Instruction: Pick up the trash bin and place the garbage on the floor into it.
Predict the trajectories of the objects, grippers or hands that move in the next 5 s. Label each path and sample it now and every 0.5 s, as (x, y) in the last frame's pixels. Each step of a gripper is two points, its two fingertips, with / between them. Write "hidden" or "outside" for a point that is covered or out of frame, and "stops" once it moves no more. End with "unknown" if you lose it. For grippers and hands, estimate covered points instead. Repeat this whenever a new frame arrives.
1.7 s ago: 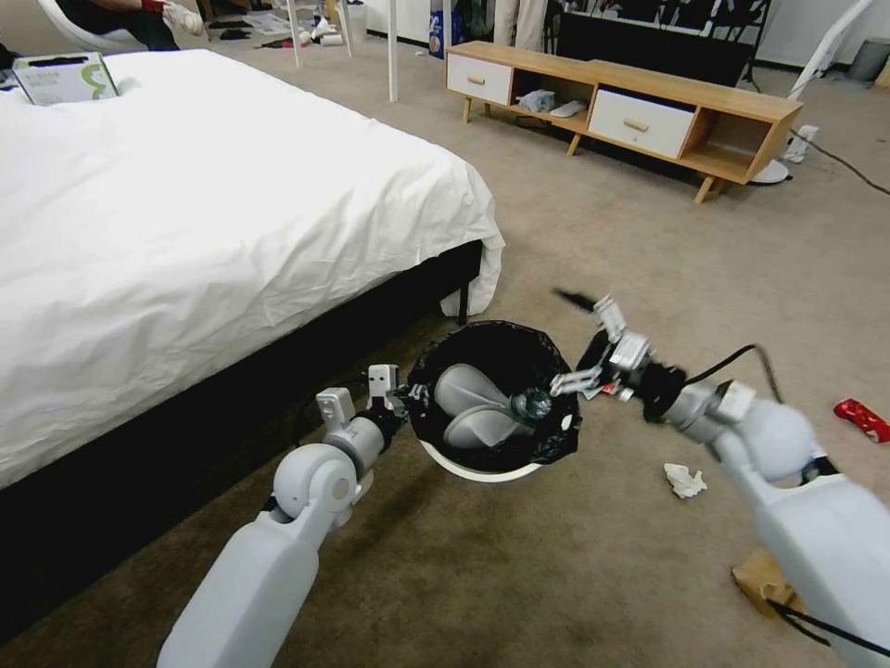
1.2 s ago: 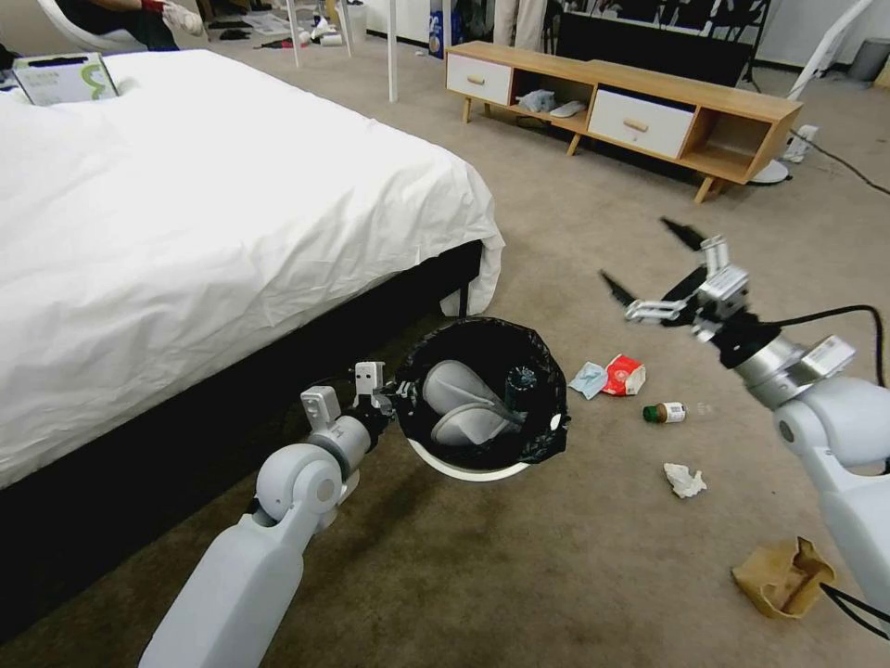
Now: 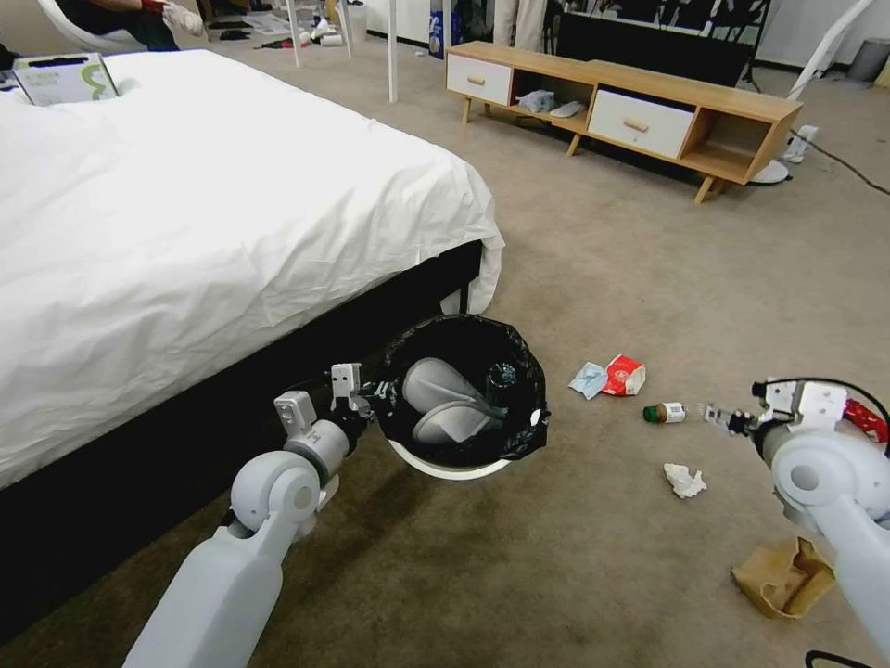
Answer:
trash bin with black liner: (462, 397) (457, 398) (452, 399) (446, 401) (440, 401) (436, 401) (434, 401) (433, 401) stops
brown paper bag: (783, 578) (783, 578) (783, 578) (783, 578) (783, 578) (783, 578) (783, 578) (783, 578) (780, 575) (776, 572) (758, 548)
clear plastic bottle: (499, 387) (494, 388) (489, 390) (484, 391) (478, 390) (473, 390) (472, 390) (470, 390) stops
robot's left gripper: (401, 373)/(402, 373) (397, 373)/(398, 373) (390, 375)/(391, 375) (383, 377)/(384, 377) (378, 378)/(379, 378) (374, 378)/(375, 378) (371, 378)/(373, 378) (370, 379)/(372, 379) stops
robot's right gripper: (781, 416)/(711, 400) (812, 476)/(740, 451) (837, 510)/(764, 480) (823, 531)/(756, 499) (820, 540)/(757, 506) (813, 550)/(753, 514) (815, 562)/(756, 524) (816, 574)/(758, 535) (789, 586)/(735, 547) (771, 580)/(730, 552) (753, 559)/(743, 553)

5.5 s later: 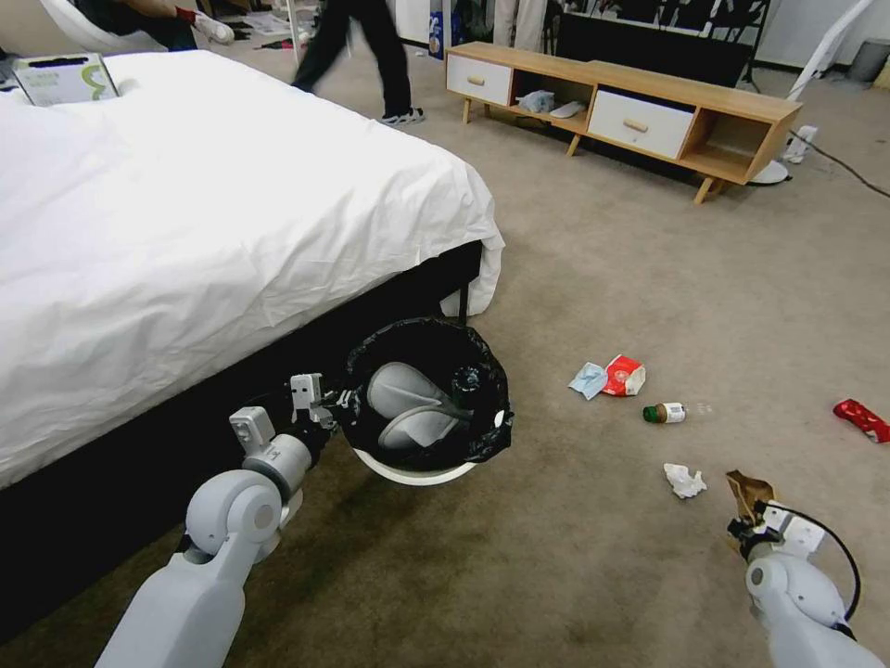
trash bin with black liner: (427, 401) (427, 399) (427, 405) (432, 412) (448, 415) (466, 415) (482, 417) (494, 423) (503, 423) (520, 424) (534, 426)
brown paper bag: (752, 514) (741, 470) (709, 391) (673, 335) (619, 301) (591, 307) (569, 315) (573, 334) (572, 362) (569, 367) (565, 372)
clear plastic bottle: (464, 390) (464, 388) (464, 392) (470, 399) (483, 404) (499, 407) (514, 412) (523, 417) (533, 416) (548, 419) (560, 422)
robot's left gripper: (364, 379)/(365, 379) (364, 378)/(365, 378) (364, 382)/(365, 382) (368, 388)/(369, 388) (383, 390)/(384, 390) (397, 389)/(398, 389) (421, 391)/(422, 391) (433, 397)/(434, 397) (443, 397)/(445, 397) (458, 401)/(460, 401) (473, 402)/(474, 402)
robot's right gripper: (748, 523)/(748, 523) (736, 473)/(736, 473) (702, 394)/(702, 394) (668, 341)/(668, 341) (617, 308)/(616, 309) (583, 313)/(583, 313) (557, 323)/(557, 323) (566, 340)/(566, 340) (570, 369)/(570, 369) (568, 375)/(568, 375) (564, 380)/(564, 380)

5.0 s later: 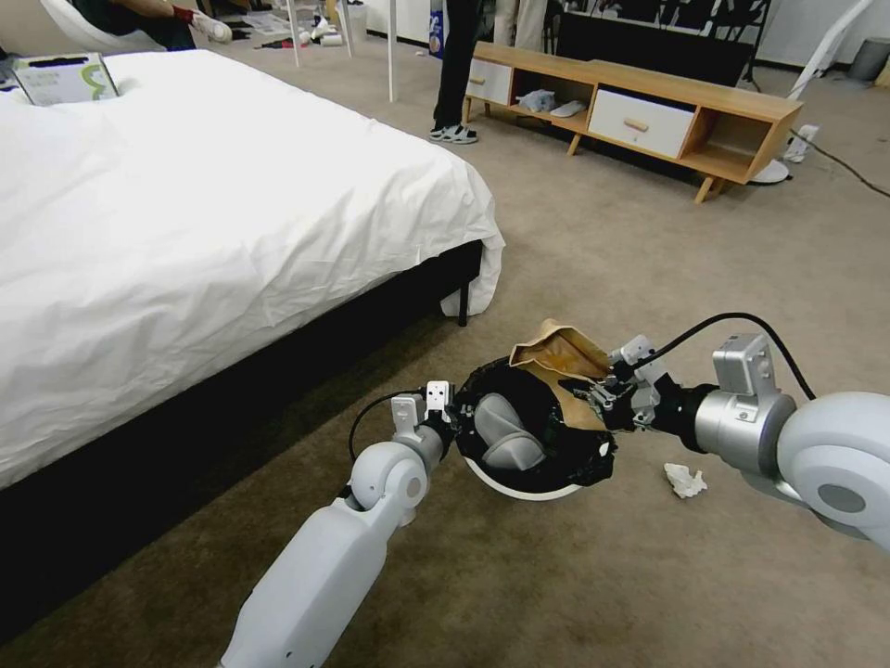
trash bin with black liner: (534, 426) (547, 416) (550, 414) (550, 413) (544, 409) (512, 390) (453, 360) (421, 351) (413, 351) stops
brown paper bag: (565, 372) (565, 372) (550, 394) (543, 407) (547, 397) (518, 379) (459, 349) (428, 339) (421, 339) stops
robot's left gripper: (473, 402)/(474, 402) (487, 393)/(488, 393) (489, 390)/(490, 390) (488, 390)/(489, 390) (485, 390)/(486, 390) (454, 372)/(455, 372) (388, 340)/(389, 340) (351, 336)/(352, 336) stops
robot's right gripper: (564, 380)/(564, 380) (565, 380)/(565, 380) (569, 376)/(560, 383) (584, 365)/(548, 390) (596, 355)/(545, 389) (661, 262)/(597, 297) (728, 252)/(653, 269) (737, 337)/(669, 340) (748, 397)/(685, 392) (757, 421)/(696, 410) (772, 437)/(713, 421)

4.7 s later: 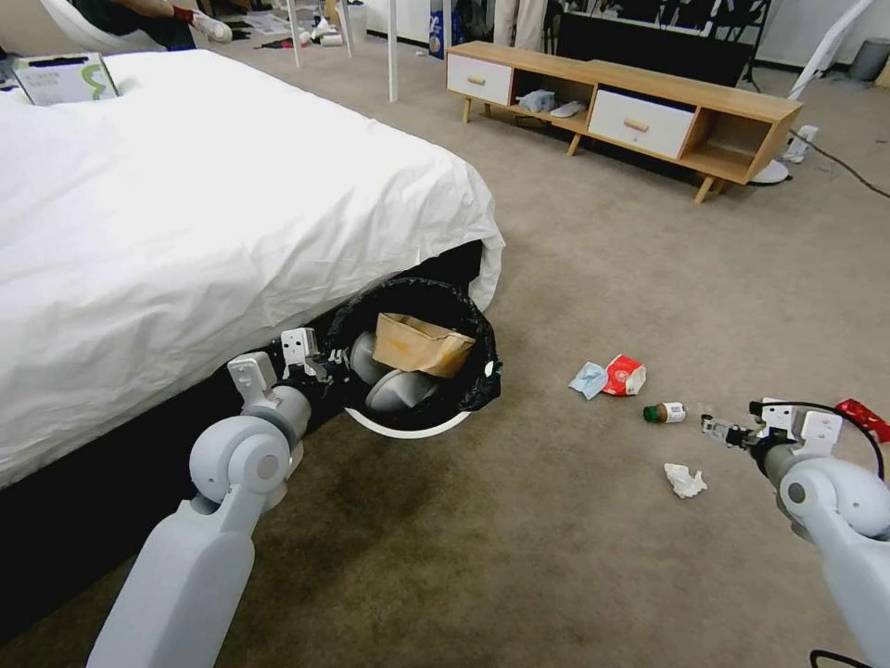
robot's right gripper: (766, 428)/(706, 415) (773, 435)/(714, 420) (768, 434)/(710, 421) (784, 403)/(722, 390) (803, 379)/(735, 365) (844, 364)/(764, 347) (850, 356)/(769, 337) (843, 353)/(763, 336) (839, 350)/(759, 334) (834, 347)/(754, 331) (828, 348)/(750, 332)

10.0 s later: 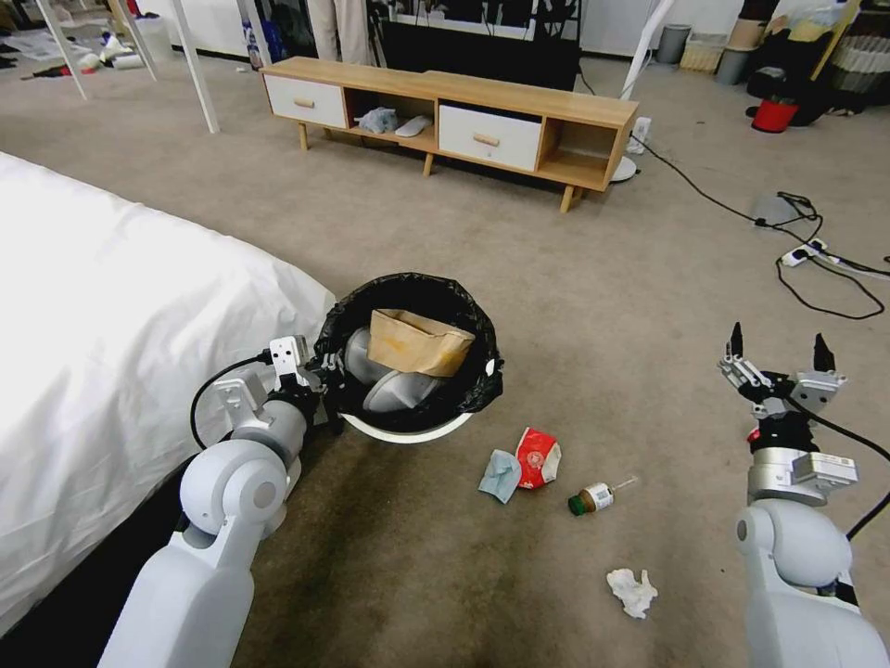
trash bin with black liner: (412, 356) (413, 358) (432, 373) stops
brown paper bag: (419, 342) (419, 344) (441, 358) stops
robot's left gripper: (340, 344)/(341, 343) (340, 345)/(342, 345) (360, 352)/(361, 352) stops
robot's right gripper: (819, 340)/(739, 327) (818, 344)/(736, 333) (804, 353)/(726, 343) (761, 380)/(692, 376) (740, 438)/(677, 439) (723, 482)/(663, 488) (706, 520)/(651, 532) (697, 537)/(646, 552) (674, 539)/(626, 556) (667, 551)/(621, 570) (663, 560)/(619, 579)

